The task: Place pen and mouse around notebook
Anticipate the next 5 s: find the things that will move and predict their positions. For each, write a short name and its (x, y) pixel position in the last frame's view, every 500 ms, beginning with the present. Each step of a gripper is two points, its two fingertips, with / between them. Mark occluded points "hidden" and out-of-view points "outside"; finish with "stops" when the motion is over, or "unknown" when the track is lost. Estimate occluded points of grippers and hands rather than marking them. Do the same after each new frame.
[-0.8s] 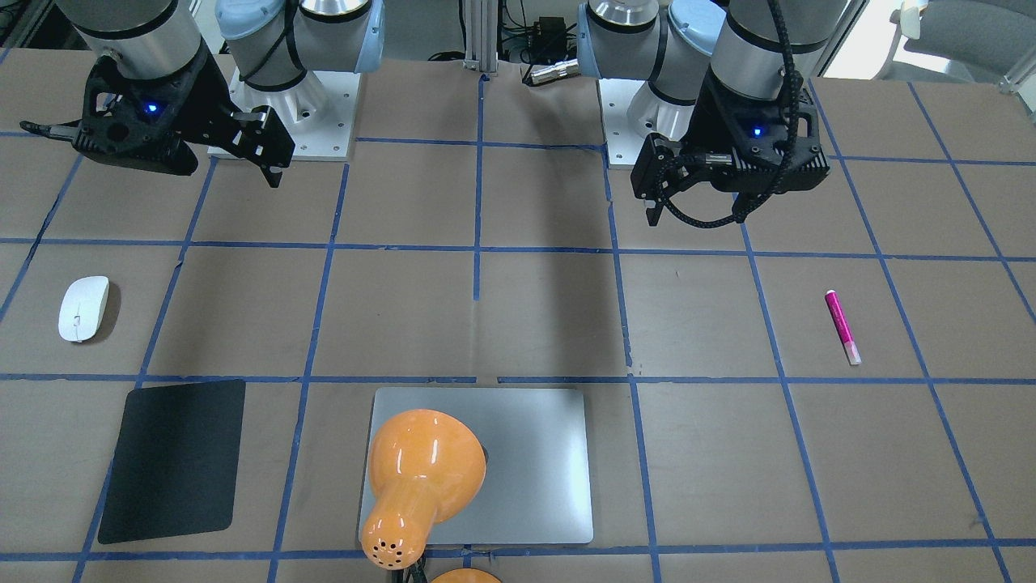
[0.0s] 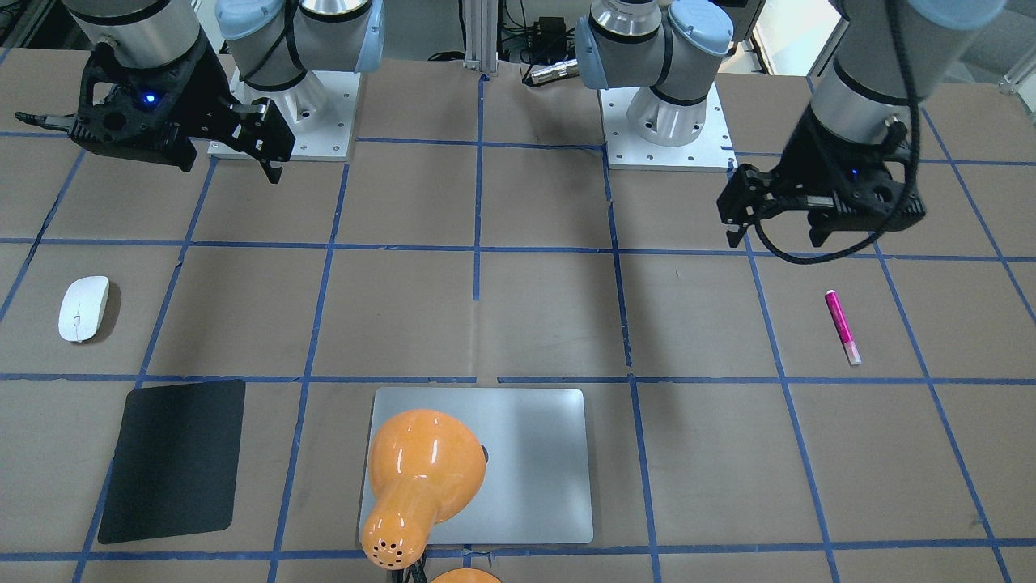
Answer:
pink pen: (843, 327) (843, 327) (843, 327) (843, 327) (821, 327) (785, 327) (743, 327) (623, 320) (514, 313) (497, 307) (480, 301)
white computer mouse: (84, 308) (84, 308) (84, 308) (84, 308) (84, 308) (84, 308) (84, 308) (84, 308) (83, 308) (71, 308) (58, 308)
robot's left gripper: (810, 243)/(735, 243) (892, 288)/(831, 286) (874, 314)/(821, 308) (867, 326)/(822, 322) (846, 328)/(836, 327) (818, 326)/(810, 327) (721, 324)/(714, 330) (602, 326)/(598, 335) (511, 309)/(508, 318) (476, 294)/(474, 304) (473, 274)/(456, 319)
robot's right gripper: (275, 178)/(195, 167) (234, 198)/(154, 185) (114, 246)/(34, 243) (69, 272)/outside (80, 306)/(15, 315) (105, 312)/(46, 320) (111, 313)/(53, 319) (112, 314)/(59, 319) (113, 312)/(66, 317) (105, 314)/(69, 317) (82, 316)/(42, 318)

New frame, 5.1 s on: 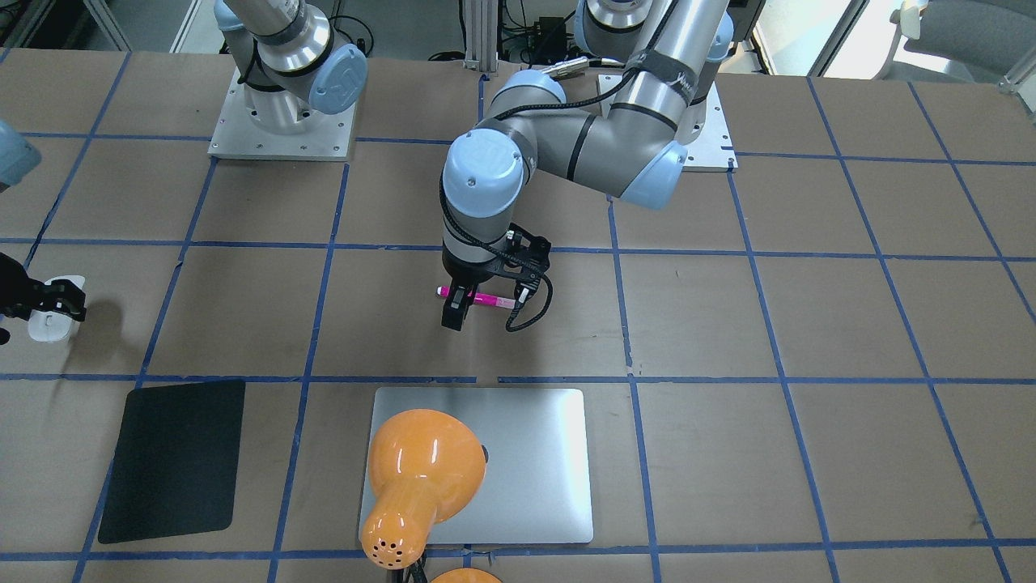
white computer mouse: (57, 308) (88, 368) (120, 428) (143, 448) (161, 453) (170, 457) stops
robot's left gripper: (478, 271)/(457, 318) (543, 249)/(490, 280) (651, 237)/(577, 236) (726, 217)/(647, 207) (728, 210)/(651, 199) stops
robot's right gripper: (81, 318)/(41, 320) (111, 366)/(67, 366) (149, 436)/(104, 438) (173, 456)/(129, 458) (187, 460)/(145, 462) (196, 455)/(131, 458) (176, 394)/(105, 393) (200, 315)/(125, 308) (221, 241)/(148, 230) (240, 208)/(163, 196) (265, 168)/(186, 157)

